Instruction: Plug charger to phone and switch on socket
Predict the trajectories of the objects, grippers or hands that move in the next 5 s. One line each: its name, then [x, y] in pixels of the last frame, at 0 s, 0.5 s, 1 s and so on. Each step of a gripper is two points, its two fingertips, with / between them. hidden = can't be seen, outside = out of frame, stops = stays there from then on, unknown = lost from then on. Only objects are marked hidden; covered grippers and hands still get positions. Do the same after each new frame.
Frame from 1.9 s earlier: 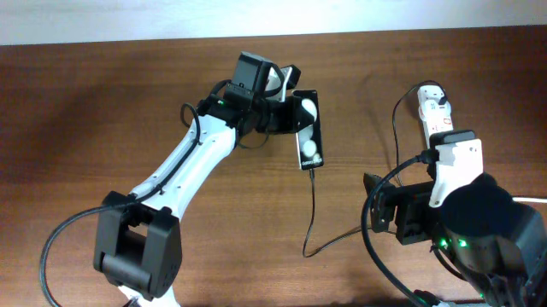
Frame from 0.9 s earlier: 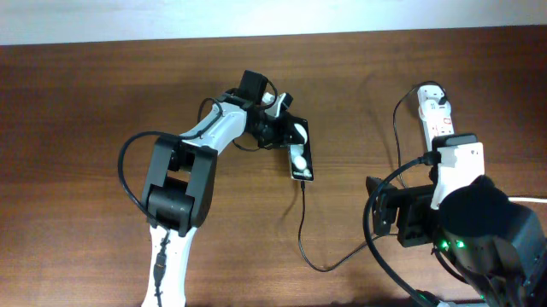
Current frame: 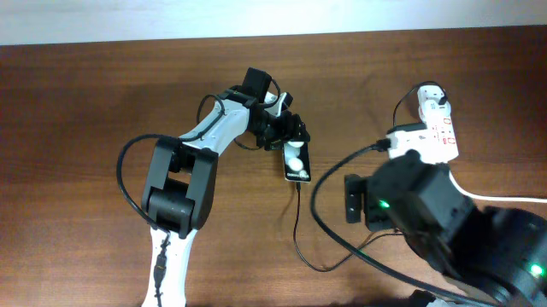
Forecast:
robot's left gripper: [293, 144]/[310, 138] [289, 145]/[312, 137] [280, 143]/[310, 135] [197, 120]/[240, 115] [123, 175]/[179, 171] [89, 201]/[153, 190] outside/[79, 294] outside outside outside [84, 227]/[125, 204]
robot's right gripper: [348, 179]/[406, 171] [354, 183]/[412, 174] [363, 187]/[422, 181] [380, 190]/[441, 186] [407, 185]/[407, 185] [409, 183]/[409, 183] [407, 180]/[407, 180] [392, 171]/[393, 172] [391, 170]/[391, 171] [391, 171]/[392, 171] [397, 177]/[397, 177]

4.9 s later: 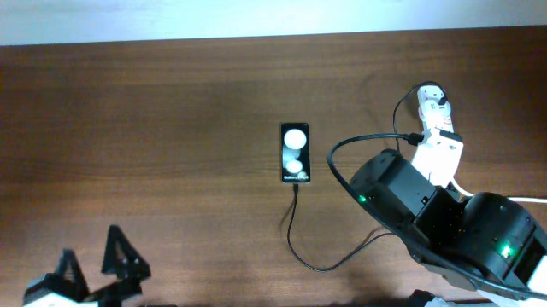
robot's left gripper: [70, 248]/[113, 223] [129, 199]/[164, 184] [145, 196]/[189, 193] stops
robot's right gripper: [397, 177]/[397, 177] [400, 180]/[400, 180] [396, 180]/[398, 181] [353, 161]/[406, 180] [382, 157]/[410, 177] [386, 151]/[413, 172] [423, 124]/[424, 125] [466, 122]/[466, 122] [464, 115]/[464, 115] [450, 121]/[450, 121] [445, 120]/[445, 120]

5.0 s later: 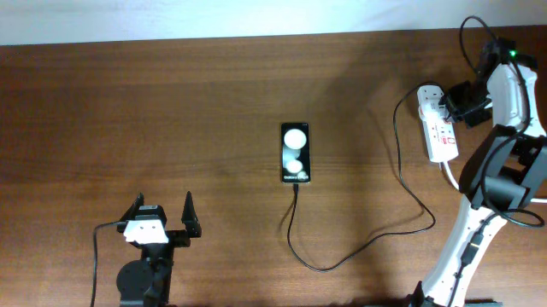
robot's right gripper: [445, 120]/[445, 120] [452, 138]/[453, 138] [447, 103]/[454, 109] [416, 124]/[466, 142] [412, 121]/[461, 138] [406, 238]/[455, 252] [412, 198]/[460, 192] [392, 190]/[438, 173] [375, 187]/[415, 183] stops

